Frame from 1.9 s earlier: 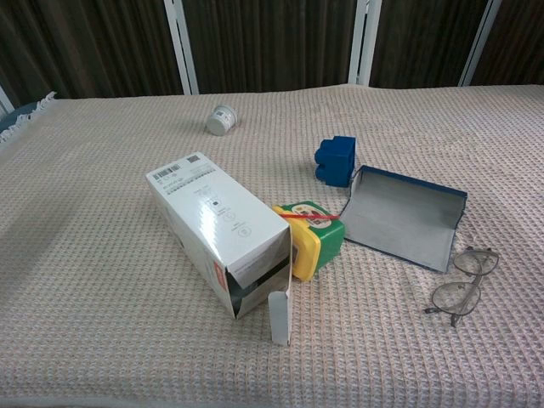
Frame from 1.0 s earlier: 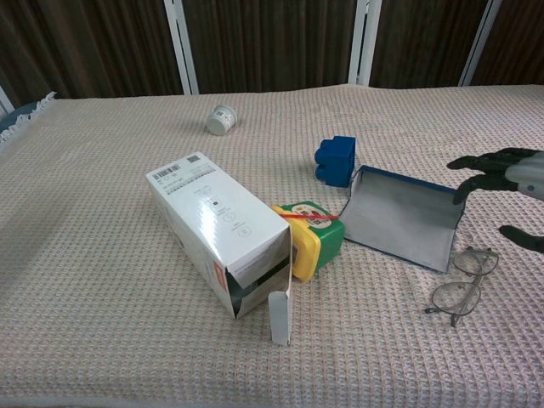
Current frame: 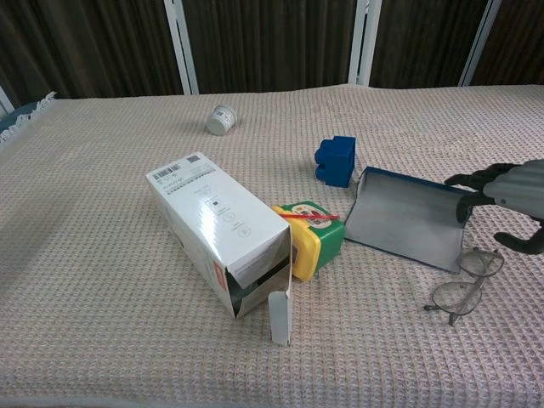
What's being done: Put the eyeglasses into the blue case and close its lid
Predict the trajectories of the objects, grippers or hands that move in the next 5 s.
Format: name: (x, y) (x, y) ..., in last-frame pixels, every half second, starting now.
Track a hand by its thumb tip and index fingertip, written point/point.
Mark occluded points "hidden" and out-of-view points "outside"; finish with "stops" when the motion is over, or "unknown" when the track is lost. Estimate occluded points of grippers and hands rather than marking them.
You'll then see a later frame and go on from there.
blue glasses case: (411, 217) (443, 212) (457, 209) stops
wire-frame eyeglasses: (468, 284) (469, 284) (469, 284) (469, 284) (469, 284) (469, 284) (470, 286) (468, 276) (472, 218) (487, 190) (460, 188)
five-fingered robot hand: (496, 236)/(462, 221) (516, 218)/(485, 206) (528, 211)/(493, 190) (526, 240)/(480, 212) (513, 277)/(467, 252) (491, 292)/(462, 275) (483, 286)/(476, 281) (480, 275)/(474, 269) (479, 215)/(475, 211) (496, 188)/(492, 184) (465, 186)/(462, 180)

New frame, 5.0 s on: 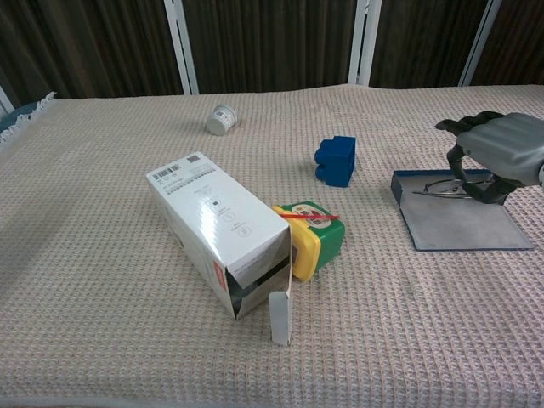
wire-frame eyeglasses: (460, 188) (459, 188) (452, 192) (448, 196) (448, 196) (448, 196) (448, 192) stops
five-fingered robot hand: (465, 186)/(462, 180) (464, 187)/(461, 181) (458, 190)/(456, 185) (458, 191)/(451, 180) (470, 195)/(447, 156) (454, 196)/(433, 156) (443, 193)/(424, 155) (458, 192)/(435, 150) (478, 233)/(455, 194) (482, 251)/(463, 216) (478, 248)/(464, 217)

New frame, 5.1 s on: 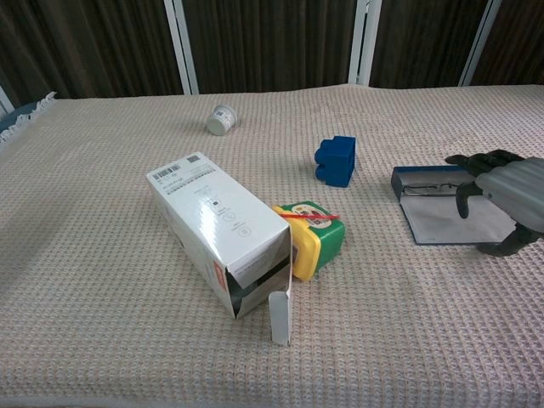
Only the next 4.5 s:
blue glasses case: (457, 205) (443, 183) (440, 178) (445, 182) (468, 219) (468, 223) (460, 214) stops
wire-frame eyeglasses: (445, 190) (436, 178) (435, 176) (438, 180) (457, 220) hidden hidden hidden hidden hidden
five-fingered robot hand: (478, 247)/(464, 217) (473, 213)/(464, 190) (464, 200)/(461, 190) (467, 201)/(465, 194) (496, 233)/(491, 224) (487, 214)/(484, 207) (474, 201)/(470, 194) (468, 190)/(454, 174) (484, 179)/(462, 135) outside

